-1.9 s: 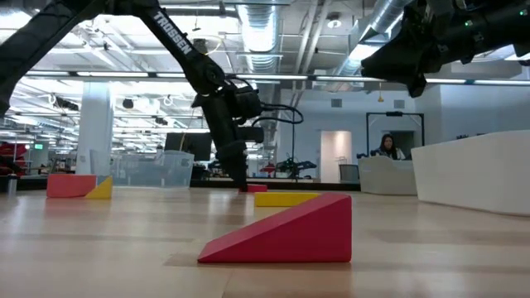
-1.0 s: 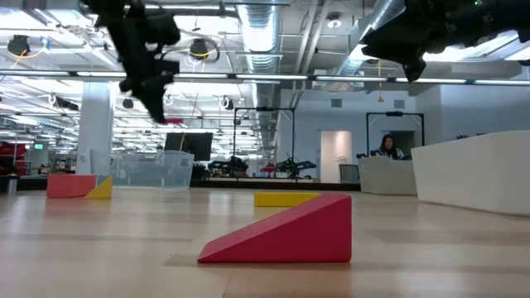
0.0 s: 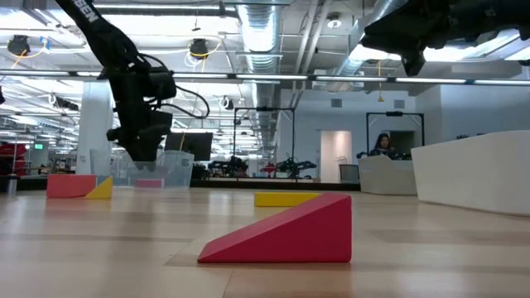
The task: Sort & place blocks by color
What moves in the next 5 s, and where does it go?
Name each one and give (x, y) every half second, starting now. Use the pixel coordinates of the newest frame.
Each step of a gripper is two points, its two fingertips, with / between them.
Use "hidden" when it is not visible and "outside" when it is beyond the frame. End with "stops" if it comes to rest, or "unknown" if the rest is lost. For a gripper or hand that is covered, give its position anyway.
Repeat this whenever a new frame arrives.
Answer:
long flat yellow block: (287, 199) (287, 199) (287, 199) (287, 199) (286, 199) (312, 191) (384, 117) (480, 104) hidden hidden hidden
robot's left gripper: (142, 168)/(152, 170) (187, 85)/(193, 79) (200, 57)/(203, 43) (205, 61)/(207, 44) (207, 52)/(206, 33) (206, 50)/(209, 31) (206, 53)/(210, 37) (206, 54)/(210, 36) (206, 49)/(210, 33) (207, 46)/(210, 29) (206, 53)/(210, 36)
robot's right gripper: (365, 32)/(363, 44) (358, 42)/(358, 53) (327, 57)/(328, 66) (292, 133)/(293, 145) (288, 221)/(290, 217) (299, 217)/(300, 216) (370, 107)/(369, 112) (473, 102)/(474, 105) (489, 163)/(494, 166) (479, 172)/(490, 178) (479, 156)/(491, 168)

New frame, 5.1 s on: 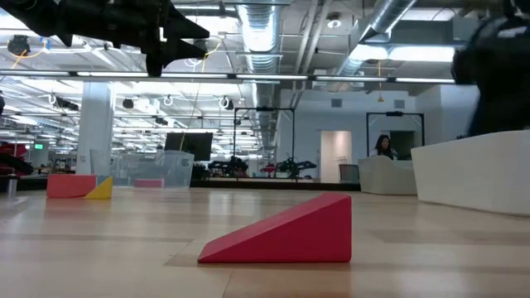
robot's left gripper: (206, 53)/(210, 37) (206, 52)/(210, 36) (209, 40)/(208, 22) (209, 40)/(209, 22) (209, 42)/(209, 24) (209, 42)/(209, 24) (209, 42)/(209, 23) (209, 43)/(209, 24) (208, 46)/(209, 27) (207, 51)/(209, 33) (207, 53)/(209, 36)
robot's right gripper: (466, 135)/(475, 149) (384, 36)/(386, 60) (330, 28)/(331, 50) (316, 25)/(316, 51) (308, 79)/(311, 98) (349, 64)/(346, 87) (479, 12)/(457, 58) outside outside outside outside

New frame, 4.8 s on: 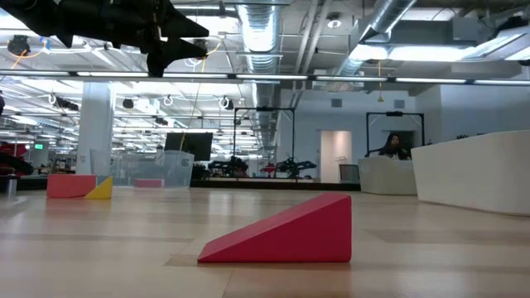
thick yellow block: hidden hidden hidden hidden hidden hidden hidden (430, 39) (445, 46) (490, 123) hidden
robot's left gripper: (207, 52)/(209, 35) (207, 53)/(209, 36) (207, 54)/(209, 37) (206, 54)/(209, 37) (206, 58)/(209, 41) (206, 58)/(209, 41) (205, 59)/(209, 42) (205, 59)/(209, 43) (205, 60)/(208, 44) (205, 61)/(208, 47) (209, 47)/(207, 29)
robot's right gripper: outside outside outside outside/(523, 129) outside outside outside (476, 91)/(441, 97) (445, 60)/(434, 66) (488, 133)/(492, 136) (493, 161)/(503, 163)

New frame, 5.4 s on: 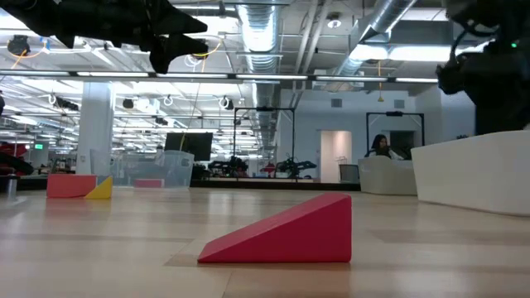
robot's left gripper: (208, 48)/(208, 30) (207, 53)/(206, 33) (156, 117)/(154, 109) (118, 158)/(113, 153) (111, 142)/(106, 134) (81, 144)/(92, 141) (78, 157)/(98, 159) (70, 166)/(87, 171) (49, 185)/(72, 180) (38, 199)/(52, 202) (51, 195)/(54, 196)
robot's right gripper: (479, 149)/(490, 156) (396, 71)/(404, 87) (399, 41)/(405, 61) (400, 39)/(405, 60) (398, 25)/(402, 49) (396, 24)/(400, 48) (397, 19)/(399, 45) (395, 15)/(398, 43) (390, 19)/(393, 45) (389, 18)/(393, 44) (389, 14)/(393, 41)

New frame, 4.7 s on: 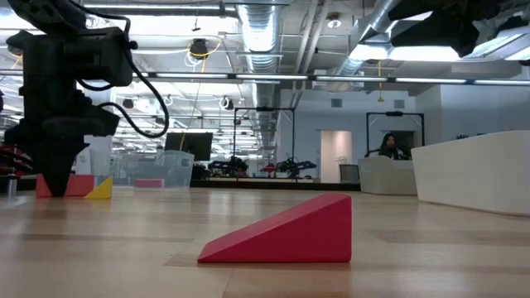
orange-red rectangular block: (65, 185) (81, 173) (161, 97) (226, 37) (254, 31) (270, 30) (271, 35) (269, 35) (268, 38) (275, 46) (323, 78)
robot's left gripper: (49, 196)/(55, 197) (69, 180)/(72, 180) (162, 109)/(163, 102) (234, 54)/(234, 44) (274, 44)/(272, 33) (279, 53)/(280, 45) (280, 51)/(280, 43) (280, 48)/(280, 39) (278, 53)/(278, 44) (273, 66)/(276, 49) (252, 72)/(258, 55)
robot's right gripper: (390, 18)/(393, 43) (390, 13)/(393, 40) (388, 12)/(392, 39) outside/(337, 28) (310, 8)/(312, 33) (310, 9)/(306, 37) (282, 23)/(284, 47) (264, 18)/(264, 44) (260, 26)/(261, 40) (261, 32)/(263, 45) (302, 71)/(308, 77)

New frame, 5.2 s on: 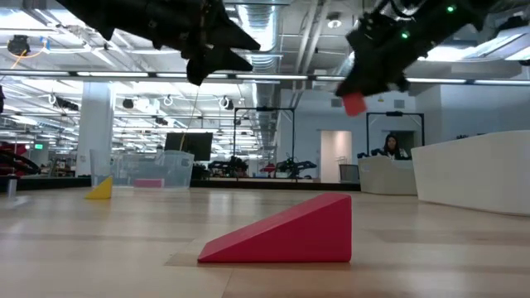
orange-red rectangular block: (353, 97) (399, 122) (405, 149) hidden hidden hidden hidden hidden hidden hidden hidden
robot's left gripper: (254, 66)/(261, 48) (260, 39)/(267, 18) (257, 56)/(266, 39) (257, 58)/(265, 40) (257, 59)/(265, 41) (257, 59)/(265, 41) (257, 59)/(265, 41) (257, 60)/(265, 43) (257, 61)/(265, 44) (259, 52)/(266, 34) (260, 51)/(267, 32)
robot's right gripper: (337, 95)/(344, 98) (393, 124)/(403, 124) (404, 152)/(415, 151) (399, 172)/(417, 170) (381, 131)/(398, 134) (368, 85)/(380, 96) (367, 55)/(370, 75) (404, 29)/(395, 65) outside/(507, 101) outside outside

